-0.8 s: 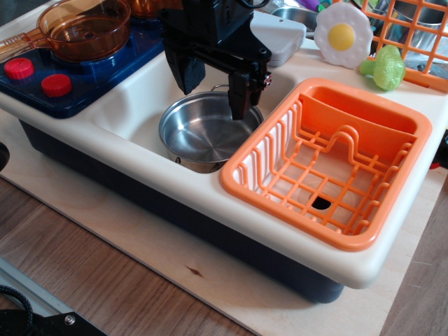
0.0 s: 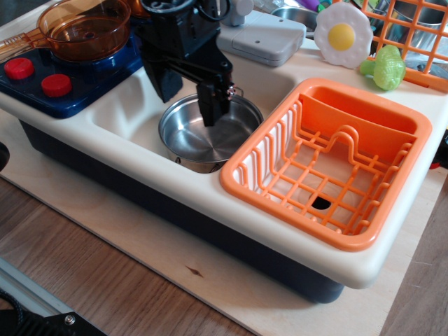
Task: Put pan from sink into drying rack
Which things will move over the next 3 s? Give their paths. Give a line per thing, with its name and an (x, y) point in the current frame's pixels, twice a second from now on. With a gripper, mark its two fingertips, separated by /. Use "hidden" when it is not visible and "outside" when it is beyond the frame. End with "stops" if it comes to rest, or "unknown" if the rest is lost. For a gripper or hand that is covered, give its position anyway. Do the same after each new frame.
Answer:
stainless steel pan: (211, 132) (212, 132) (212, 127) (209, 114) (206, 102) (235, 91) (264, 80)
black robot gripper: (166, 102)/(209, 126) (172, 111)/(209, 135) (173, 108)/(203, 128) (167, 87)/(186, 100) (162, 66)/(169, 71) (186, 53)/(195, 58) (211, 40)/(220, 44)

